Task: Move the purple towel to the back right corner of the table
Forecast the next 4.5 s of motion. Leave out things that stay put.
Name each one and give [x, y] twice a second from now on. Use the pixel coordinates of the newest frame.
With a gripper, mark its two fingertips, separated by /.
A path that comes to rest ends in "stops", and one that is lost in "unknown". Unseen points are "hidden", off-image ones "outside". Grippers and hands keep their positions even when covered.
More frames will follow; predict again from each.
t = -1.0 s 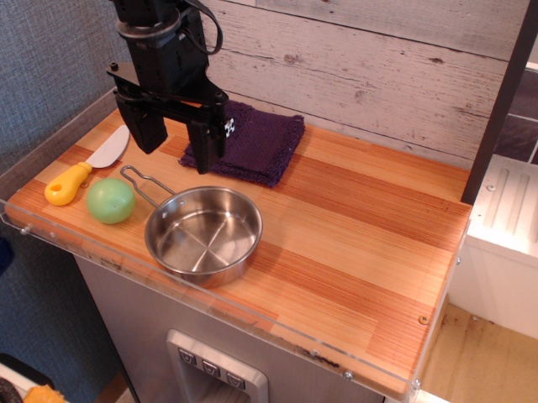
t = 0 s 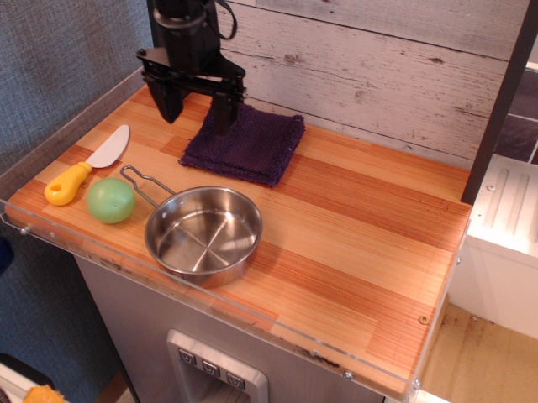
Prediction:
purple towel: [244, 143] [251, 142] [264, 142] [280, 150] [347, 186] [394, 194] [403, 196] stops
black robot gripper: [171, 122]/[222, 133] [198, 122]/[248, 133] [229, 125]/[278, 138] [246, 135]/[295, 148] [311, 166]/[363, 184] [352, 175]/[412, 187] [366, 157]/[430, 171] [348, 113]/[413, 128] [279, 110]/[346, 126] [261, 113]/[326, 130]

